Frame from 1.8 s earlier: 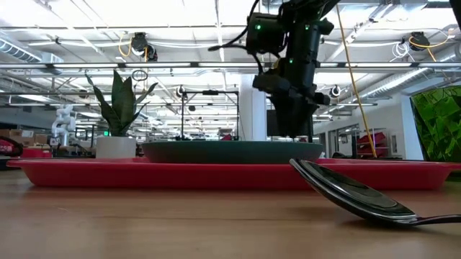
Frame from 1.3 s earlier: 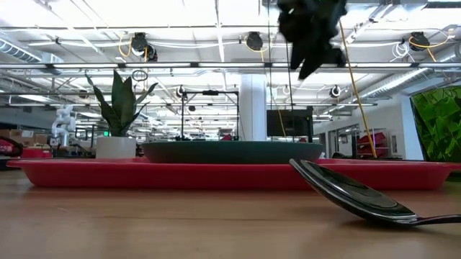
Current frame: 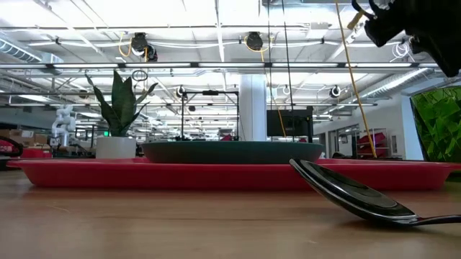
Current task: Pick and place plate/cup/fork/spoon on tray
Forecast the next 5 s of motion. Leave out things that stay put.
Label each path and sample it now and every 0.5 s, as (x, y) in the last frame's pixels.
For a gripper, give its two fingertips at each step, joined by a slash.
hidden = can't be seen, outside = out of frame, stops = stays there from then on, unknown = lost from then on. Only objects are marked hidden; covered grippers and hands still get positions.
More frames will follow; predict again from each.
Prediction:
green faceted cup: (442, 131) (442, 131) (447, 130) (416, 104) (309, 66) (201, 65) (189, 60) (177, 46) (172, 40) (167, 38) (164, 38)
robot's left gripper: outside outside outside outside outside outside outside (166, 3)/(154, 2) (165, 3)/(152, 2) (155, 10)/(141, 8) outside
robot's right gripper: (460, 68)/(456, 74) outside outside (457, 74)/(457, 74) (311, 47)/(311, 47) (226, 59)/(226, 59) (225, 51)/(225, 51) (216, 46)/(216, 46) (211, 41)/(211, 41) (203, 34)/(203, 34) (203, 40)/(203, 40)

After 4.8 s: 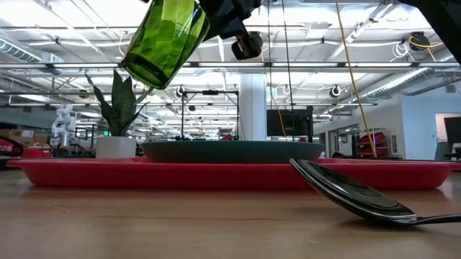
green faceted cup: (165, 38) (163, 38) (165, 38) (163, 36) (159, 38) (154, 39) (149, 41) (149, 37) (143, 47) (144, 63) (150, 98)
robot's left gripper: (160, 5)/(147, 3) outside (160, 3)/(144, 0) outside outside (153, 0)/outside (137, 20)/(121, 16) (128, 25)/(113, 20) (123, 25)/(122, 25) (126, 38)/(126, 38) (136, 79)/(136, 79)
robot's right gripper: (203, 36)/(203, 36) (196, 33)/(196, 33) (204, 36)/(204, 36) (201, 34)/(201, 34) (198, 41)/(198, 41) (193, 40)/(193, 40) (176, 25)/(176, 25) (166, 2)/(166, 2) (167, 1)/(167, 1) outside/(178, 1) outside

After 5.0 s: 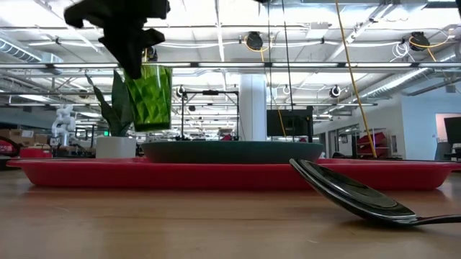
green faceted cup: (150, 98) (148, 119) (149, 127) (150, 135) (153, 140) stops
robot's left gripper: (136, 79)/(136, 79) (136, 99)/(135, 99) (143, 102)/(141, 102) (140, 116)/(136, 116) (144, 115)/(138, 116) (142, 116)/(137, 117) (141, 78)/(136, 78) outside outside outside outside

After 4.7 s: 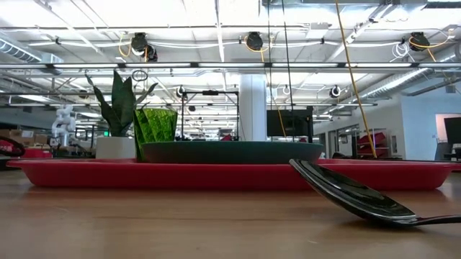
metal spoon: (367, 199) (367, 199) (367, 199) (367, 199) (366, 198) (375, 173) (392, 77) (374, 55) (357, 123) (356, 152) (347, 155)
robot's right gripper: outside outside outside outside outside outside outside (374, 61)/(374, 61) (357, 128)/(357, 128) (370, 155)/(370, 155) (358, 160)/(358, 160)

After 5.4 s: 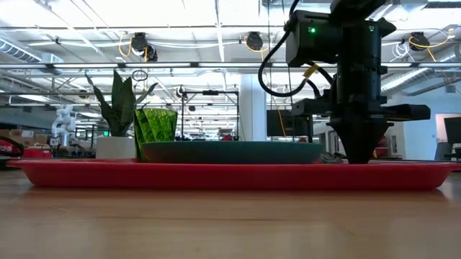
robot's right gripper: (360, 168)/(360, 168) (356, 168)/(365, 168) (333, 146)/(345, 148) (344, 139)/(355, 140) (344, 161)/(356, 162) (350, 168)/(361, 168) (359, 169)/(368, 169) (348, 144)/(358, 145) (287, 96)/(296, 103) (284, 112)/(292, 120) (310, 134)/(313, 135)

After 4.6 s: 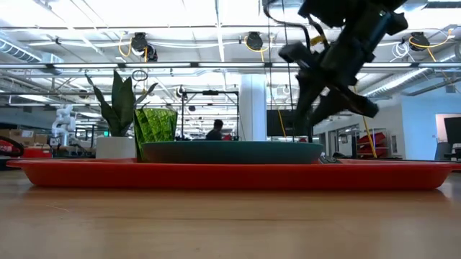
dark teal plate: (233, 153) (233, 153) (233, 153) (227, 153) (214, 153) (207, 153) stops
robot's right gripper: (295, 123)/(303, 128) (316, 137)/(316, 137) (315, 153)/(315, 153) (306, 148)/(306, 148) (312, 153)/(312, 153) (314, 153)/(314, 153) (338, 101)/(338, 101) (324, 14)/(324, 14) outside outside outside

